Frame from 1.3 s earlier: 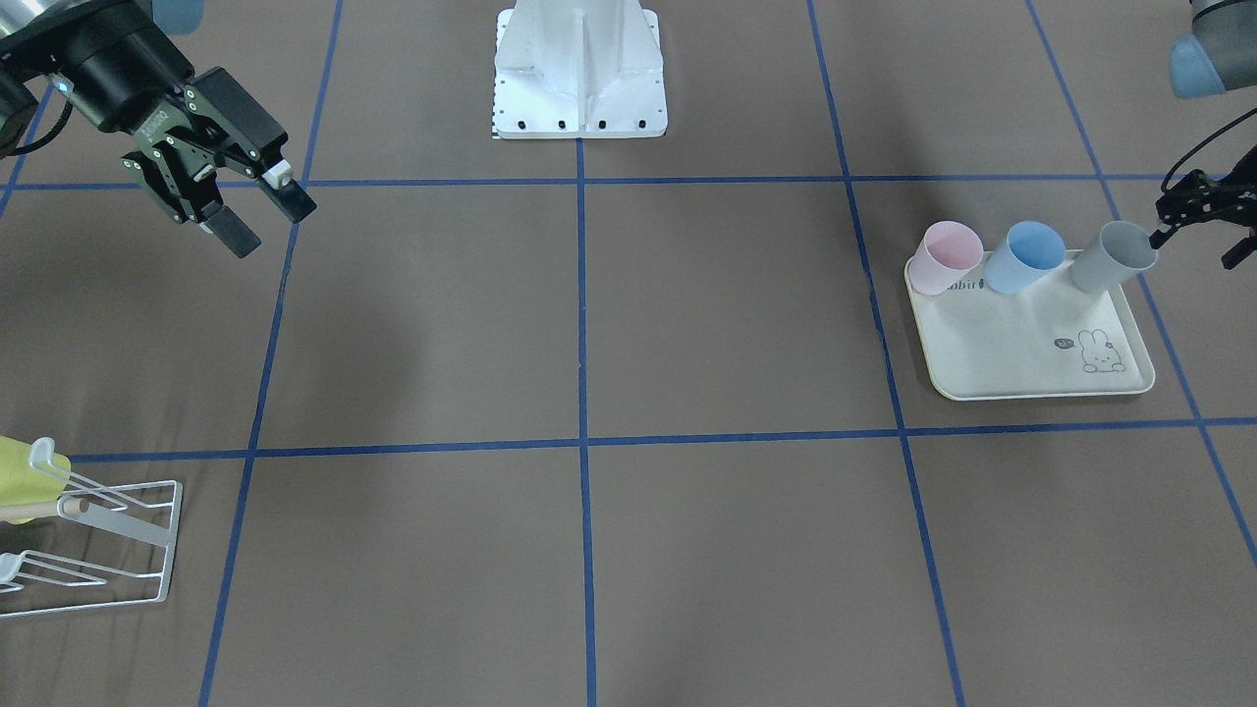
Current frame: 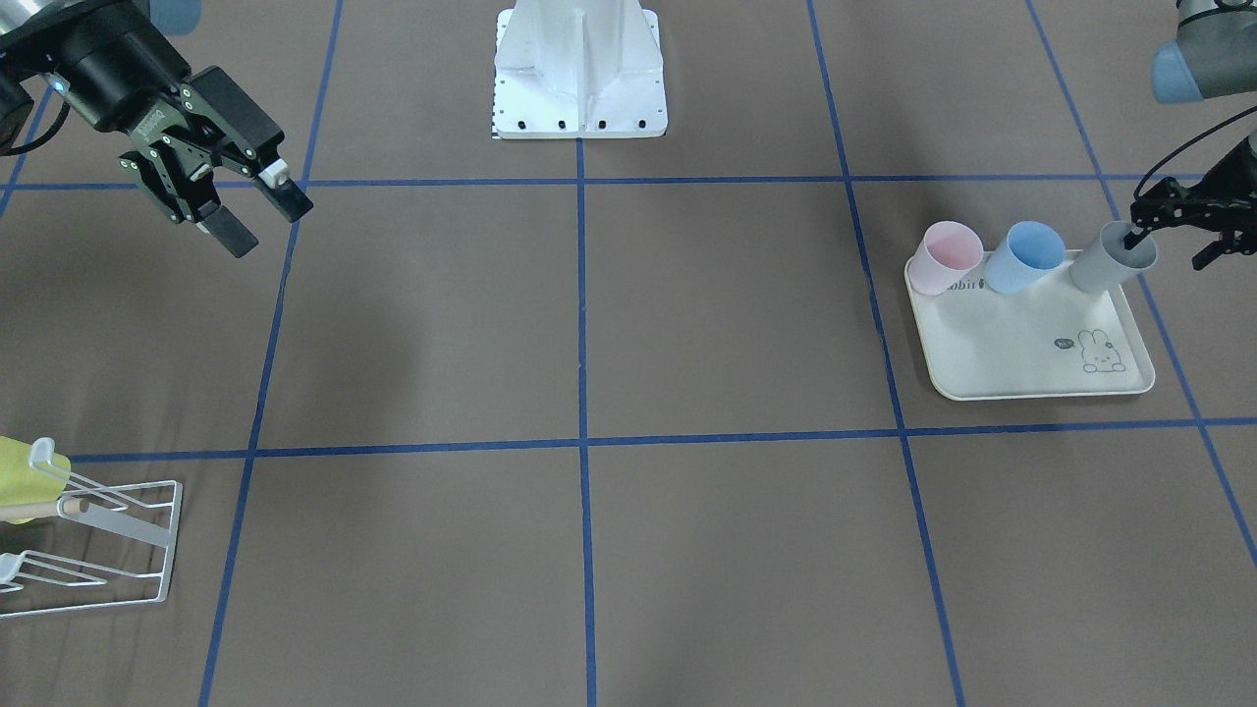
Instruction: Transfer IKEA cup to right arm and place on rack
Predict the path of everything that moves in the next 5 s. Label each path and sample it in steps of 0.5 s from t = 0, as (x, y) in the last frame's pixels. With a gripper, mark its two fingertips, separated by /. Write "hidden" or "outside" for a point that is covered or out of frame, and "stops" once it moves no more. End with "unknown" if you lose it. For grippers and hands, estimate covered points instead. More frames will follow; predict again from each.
grey plastic cup: (1112, 257) (1112, 257) (1112, 257) (1112, 257) (1151, 296) (1196, 340) (1122, 379) (970, 396) (801, 343) (632, 290) (627, 290)
robot's left gripper: (1190, 270)/(1126, 249) (1171, 270)/(1127, 255) (1150, 267)/(1141, 264) (1146, 264)/(1144, 263) (1167, 261)/(1165, 261) (1248, 313)/(1246, 313) (1201, 401)/(1199, 401) (979, 379)/(978, 379) (757, 325)/(758, 325) (634, 271)/(635, 271) (627, 274)/(628, 274)
robot's right gripper: (306, 218)/(254, 251) (304, 218)/(253, 252) (305, 218)/(253, 251) (306, 214)/(255, 249) (306, 214)/(255, 249) (307, 211)/(256, 247) (307, 208)/(259, 244) (307, 194)/(267, 233) (312, 186)/(279, 227) (396, 182)/(372, 228) (510, 181)/(486, 228)

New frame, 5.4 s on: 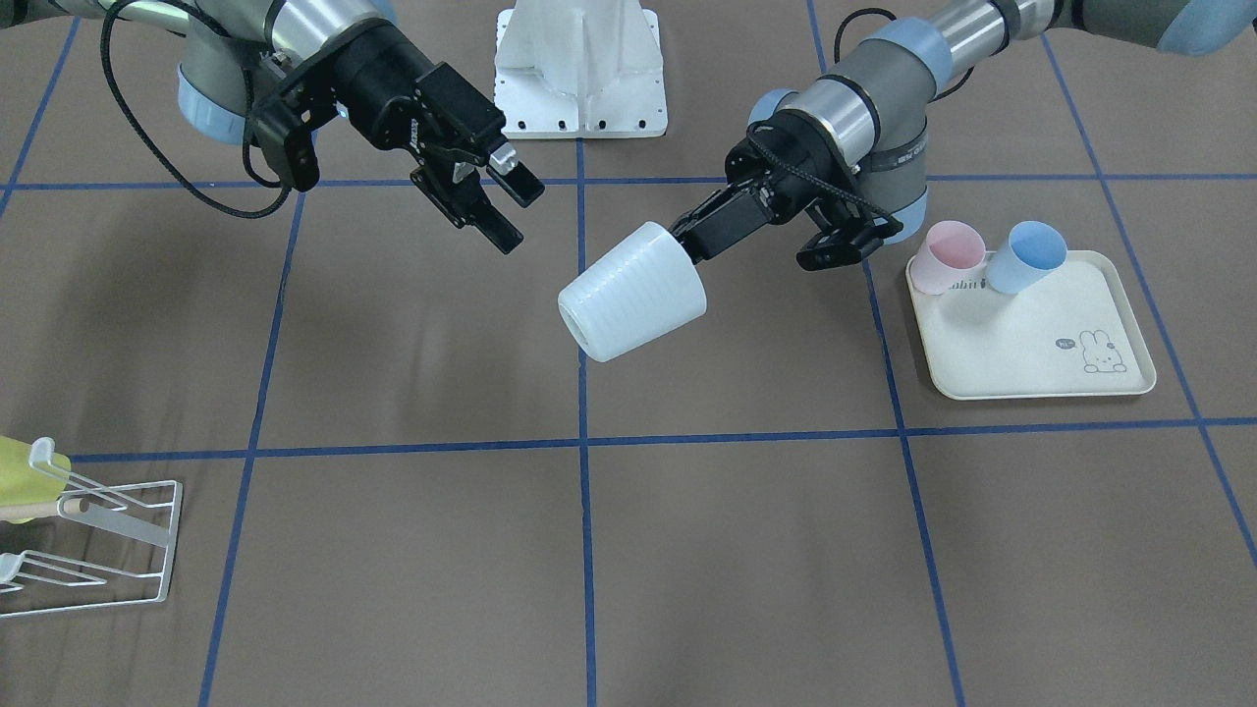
grey plastic cup: (632, 293) (606, 283) (580, 274) (565, 260) (554, 245) (545, 232) (538, 220) (531, 211) (525, 215) (518, 220) (502, 230)
robot's left gripper: (634, 276)/(636, 275) (606, 273)/(607, 273) (587, 259)/(588, 259) (571, 246)/(571, 246) (560, 229)/(560, 228) (559, 219)/(559, 218) (549, 203)/(550, 203) (543, 197)/(544, 196) (541, 194)/(541, 194) (537, 186)/(544, 182) (544, 180)/(569, 164)
robot's right gripper: (536, 201)/(516, 246) (544, 208)/(524, 253) (545, 209)/(525, 254) (543, 209)/(524, 255) (541, 210)/(522, 256) (539, 211)/(521, 257) (538, 212)/(520, 258) (538, 216)/(519, 261) (539, 221)/(521, 263) (540, 240)/(529, 272) (517, 254)/(509, 287)

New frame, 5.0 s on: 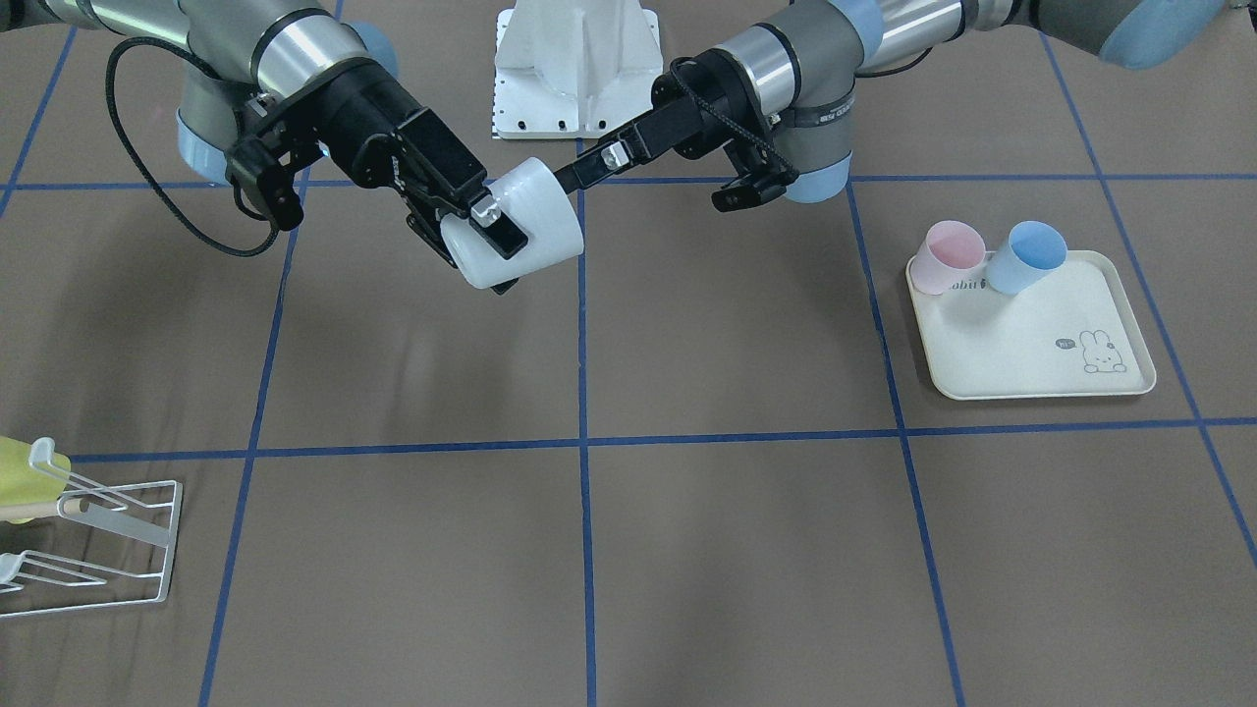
grey plastic cup: (513, 224) (383, 300) (253, 376) (145, 440) hidden hidden hidden hidden hidden hidden hidden
robot's left gripper: (544, 181)/(569, 165) (553, 181)/(580, 161) (574, 206)/(593, 175) (590, 235)/(598, 201) (604, 253)/(595, 209) (637, 251)/(620, 205) (646, 252)/(629, 207) (646, 253)/(629, 208) stops
robot's right gripper: (521, 252)/(512, 285) (458, 279)/(454, 314) (332, 380)/(307, 406) (104, 486)/(49, 489) outside outside outside outside outside outside outside

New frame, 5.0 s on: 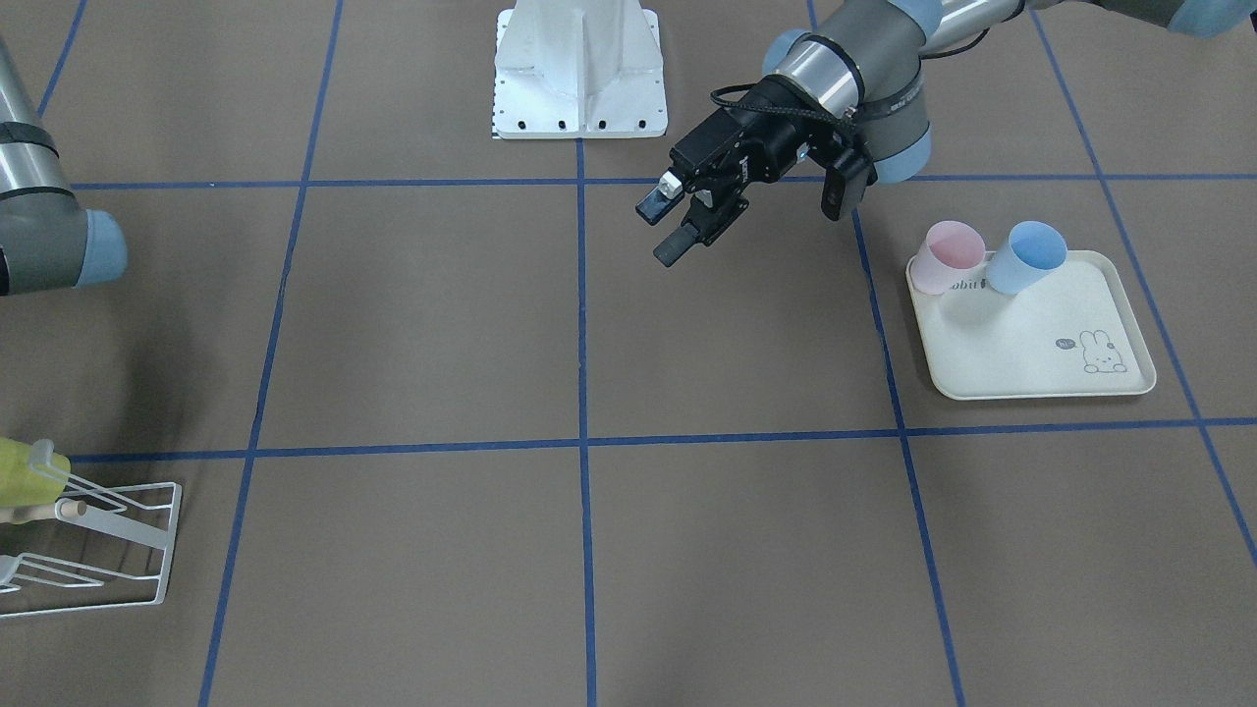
robot's left gripper: (655, 253)/(639, 209) (653, 252)/(638, 208) (653, 252)/(637, 208) (652, 251)/(636, 207) (650, 250)/(635, 206) (650, 250)/(634, 206) (649, 249)/(634, 206) (647, 237)/(632, 189) (696, 226)/(678, 174) (862, 240)/(836, 186) (1067, 248)/(1028, 203)
robot's right gripper: outside outside outside outside outside outside outside outside outside outside (15, 342)/outside

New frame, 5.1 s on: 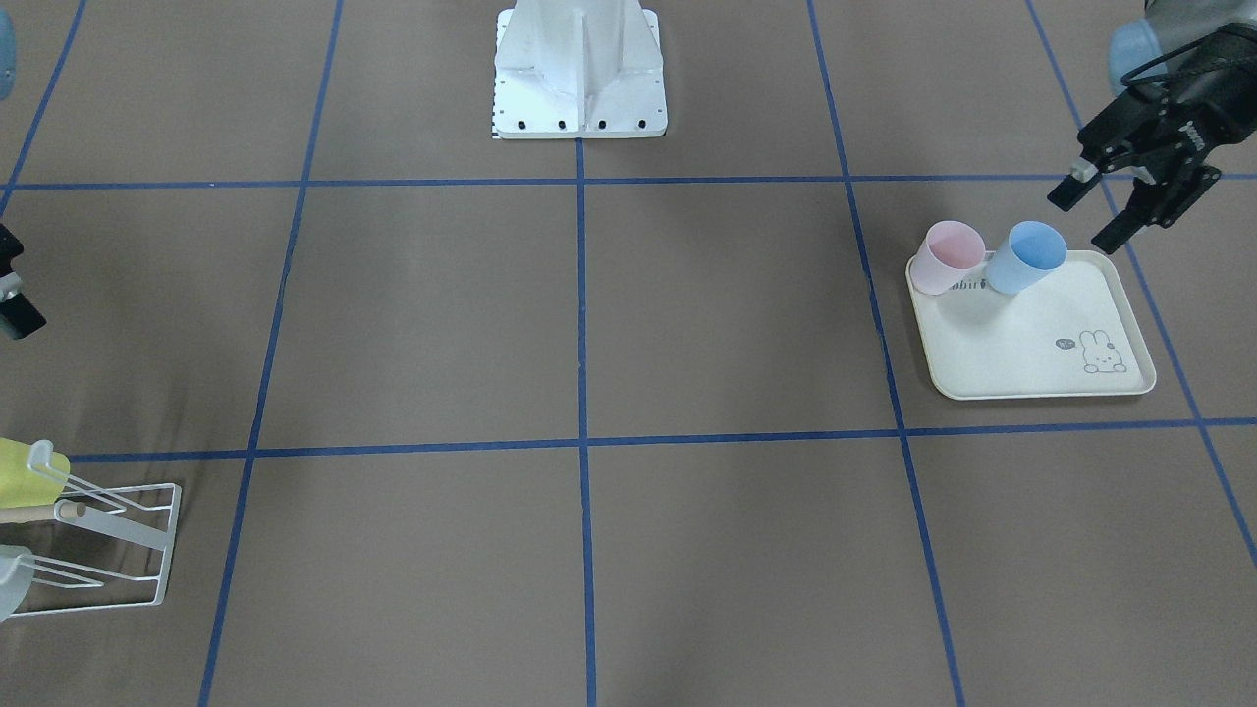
robot's left gripper: (1100, 248)/(1059, 205) (1174, 240)/(1121, 210) (1129, 225)/(1073, 204) (1118, 220)/(1060, 206) (1113, 230)/(1055, 217) (1104, 242)/(1046, 230) (1107, 257)/(1048, 247) (1105, 261)/(1052, 252) (1093, 259)/(1040, 250) (1077, 259)/(1035, 251) (1063, 259)/(1041, 255)
robot's right gripper: (33, 332)/outside (86, 299)/(18, 330) (104, 292)/(52, 322) (123, 286)/(77, 318) (142, 281)/(97, 313) stops

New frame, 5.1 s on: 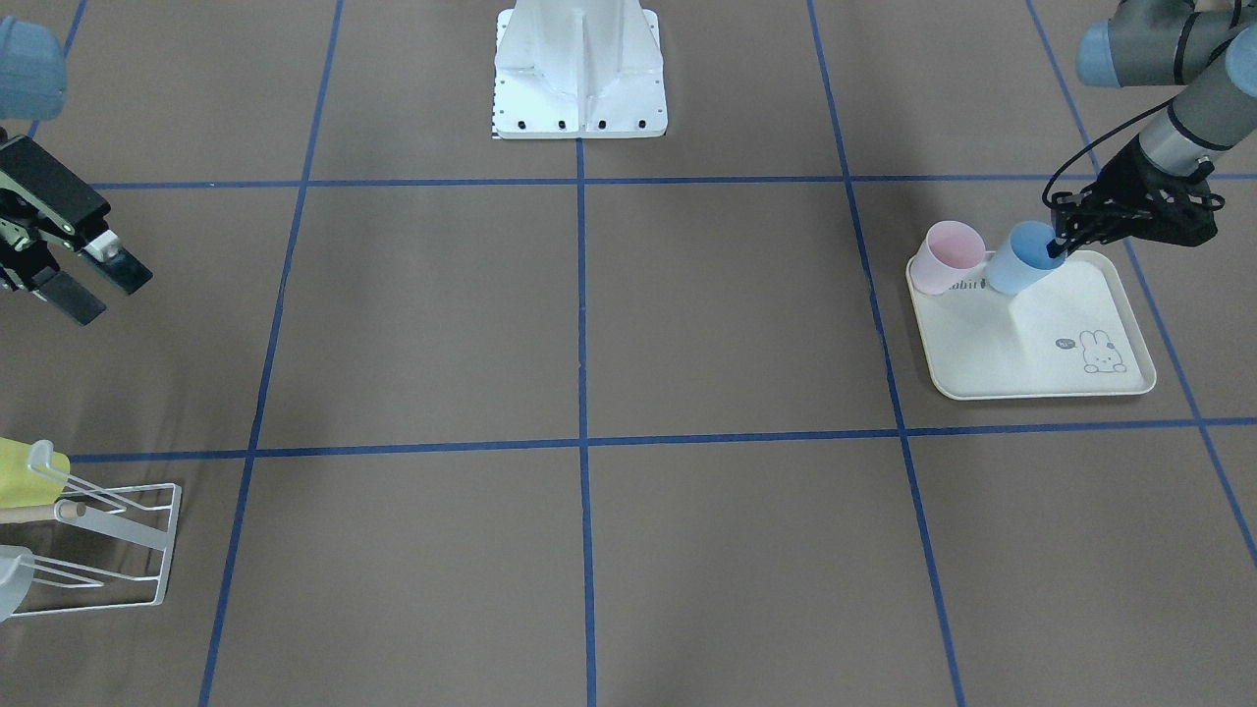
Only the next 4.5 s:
light blue plastic cup: (1025, 257) (1078, 272) (1131, 287) (1103, 335) (1005, 366) (840, 332) (784, 297) (728, 261) (688, 237) (657, 220)
robot's left gripper: (1059, 258)/(1045, 255) (1066, 251)/(1065, 251) (1157, 267)/(1156, 267) (1190, 329)/(1189, 330) (1016, 347)/(1015, 347) (855, 305)/(854, 305) (827, 280)/(828, 280) (752, 251)/(753, 251) (692, 220)/(692, 220) (658, 207)/(659, 206)
robot's right gripper: (145, 287)/(100, 316) (145, 282)/(100, 313) (145, 274)/(100, 307) (144, 274)/(100, 307) (155, 273)/(114, 303) (307, 251)/(270, 280) (520, 192)/(486, 236) (581, 153)/(557, 206) (575, 156)/(558, 214) (566, 156)/(555, 217)

